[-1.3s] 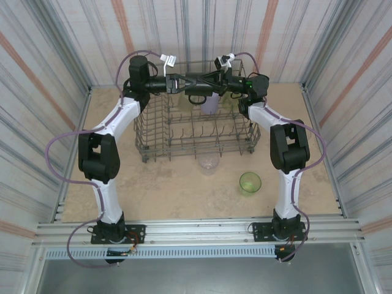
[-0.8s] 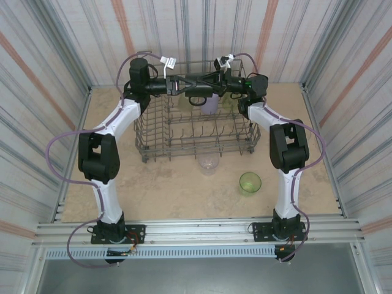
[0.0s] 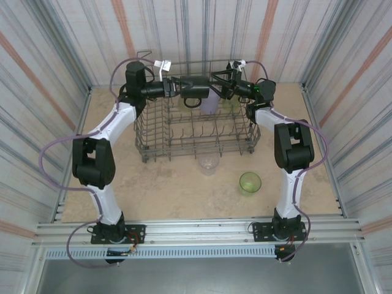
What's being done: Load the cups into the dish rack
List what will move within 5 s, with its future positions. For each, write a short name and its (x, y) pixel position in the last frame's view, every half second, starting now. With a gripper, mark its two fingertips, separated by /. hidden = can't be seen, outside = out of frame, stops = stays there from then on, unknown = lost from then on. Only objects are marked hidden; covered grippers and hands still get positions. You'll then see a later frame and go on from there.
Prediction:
black mug: (195, 88) (188, 92) (182, 97) (177, 100) (178, 104) (177, 109) (178, 109) (177, 108) (176, 110) (176, 115) (177, 117)
robot's left gripper: (188, 87)/(192, 85) (181, 91)/(189, 90) (171, 97)/(183, 95) (165, 97)/(180, 97) (165, 98)/(181, 100) (168, 103)/(184, 106) (167, 103)/(183, 107) (166, 95)/(183, 99) (165, 102)/(181, 106) (166, 108)/(182, 112) (168, 109)/(184, 114)
robot's right gripper: (211, 74)/(208, 83) (219, 79)/(216, 88) (219, 86)/(221, 95) (222, 95)/(229, 105) (224, 98)/(236, 107) (224, 100)/(237, 108) stops

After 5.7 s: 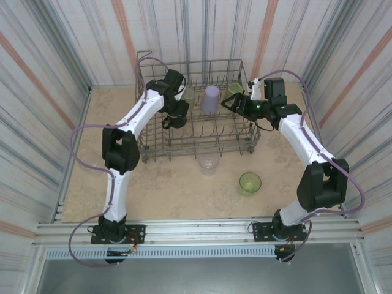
robot's left gripper: (169, 111)/(185, 115) (168, 112)/(187, 116) (166, 109)/(186, 113) (157, 99)/(179, 103) (148, 109)/(171, 110) (148, 107)/(172, 110) (153, 100)/(176, 106) (152, 106)/(173, 114) stops
robot's right gripper: (222, 104)/(236, 111) (222, 104)/(236, 110) (222, 103)/(236, 110) (223, 103)/(237, 109) (226, 106)/(240, 113) (234, 117)/(253, 122) (240, 134)/(261, 138) (239, 151)/(260, 155) (238, 163)/(256, 168) (236, 174)/(250, 177) (237, 177)/(246, 180)

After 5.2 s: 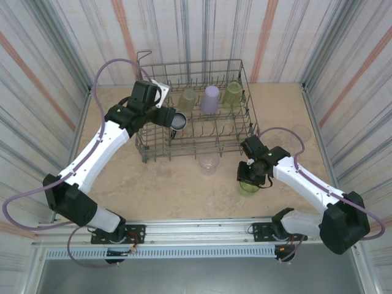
green translucent cup: (250, 184) (258, 174) (267, 163) (275, 153) (279, 132) (267, 112) (242, 103) (225, 99) (214, 96) (204, 94) (199, 95)
robot's left gripper: (150, 105)/(172, 113) (152, 105)/(174, 115) (152, 106)/(174, 116) (152, 107)/(174, 117) (152, 109)/(174, 118) (152, 107)/(173, 117) (154, 101)/(176, 107) (160, 102)/(181, 99) (173, 100)/(188, 89) (183, 99)/(192, 83) (190, 98)/(196, 81)
robot's right gripper: (238, 179)/(245, 181) (242, 178)/(243, 178) (252, 164)/(253, 165) (266, 147)/(267, 148) (273, 127)/(274, 127) (261, 106)/(261, 106) (236, 97)/(237, 97) (222, 93)/(222, 93) (212, 92)/(212, 92) (208, 90)/(208, 90) (202, 91)/(202, 91)

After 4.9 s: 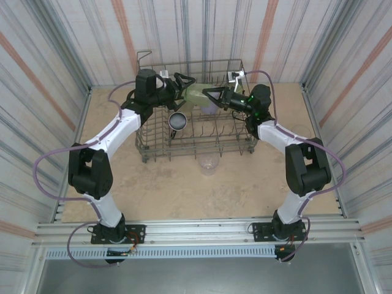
green translucent cup: (199, 94) (197, 96) (197, 96) (199, 96) (200, 95) (206, 102) (207, 107) (207, 108) (205, 112) (205, 115) (205, 117)
robot's left gripper: (188, 98)/(194, 81) (191, 99)/(195, 84) (192, 98)/(195, 84) (194, 95)/(199, 83) (191, 90)/(201, 82) (196, 91)/(210, 90) (199, 94)/(214, 98) (201, 92)/(216, 97) (199, 99)/(213, 104) (199, 101)/(213, 106) (199, 105)/(213, 110)
robot's right gripper: (203, 91)/(203, 91) (200, 92)/(200, 93) (200, 93)/(200, 94) (201, 95)/(206, 100) (217, 98)/(226, 105) (227, 106)/(239, 112) (231, 111)/(243, 117) (233, 114)/(246, 119) stops

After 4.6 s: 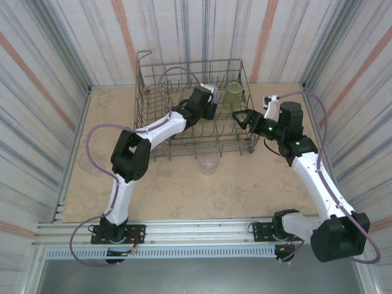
robot's left gripper: (199, 103)/(213, 107) (198, 104)/(214, 110) (196, 104)/(215, 109) (193, 91)/(214, 95) (185, 91)/(207, 95) (177, 97)/(200, 101) (160, 101)/(183, 101) (154, 103)/(178, 101) (153, 104)/(176, 102) (152, 106)/(175, 103) (148, 107)/(171, 104)
robot's right gripper: (233, 114)/(247, 119) (235, 114)/(248, 119) (235, 114)/(249, 119) (237, 114)/(251, 121) (247, 115)/(261, 124) (264, 111)/(282, 122) (272, 112)/(292, 122) (280, 114)/(300, 122) (280, 121)/(297, 128) (285, 128)/(290, 129) (285, 128)/(286, 128)

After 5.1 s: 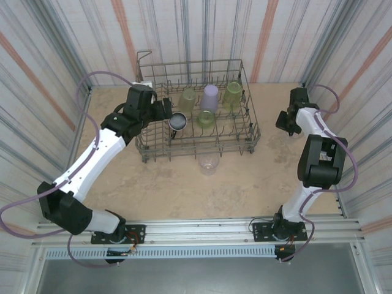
clear plastic cup: (293, 133) (287, 115) (262, 100) (239, 95) (216, 91) (206, 89) (200, 85) (194, 84) (190, 84) stops
robot's left gripper: (147, 108)/(170, 104) (137, 109)/(160, 104) (131, 114)/(154, 107) (128, 115)/(150, 107) (128, 111)/(149, 102) (141, 103)/(160, 95) (157, 96)/(171, 85) (168, 91)/(178, 77) (176, 91)/(184, 77) (179, 84)/(184, 74) (180, 82)/(185, 74)
robot's right gripper: (284, 127)/(284, 127) (279, 107)/(280, 107) (259, 91)/(260, 91) (232, 86)/(233, 86) (216, 89)/(216, 89) (209, 85)/(209, 85) (205, 79)/(205, 80) (199, 79)/(199, 79) stops

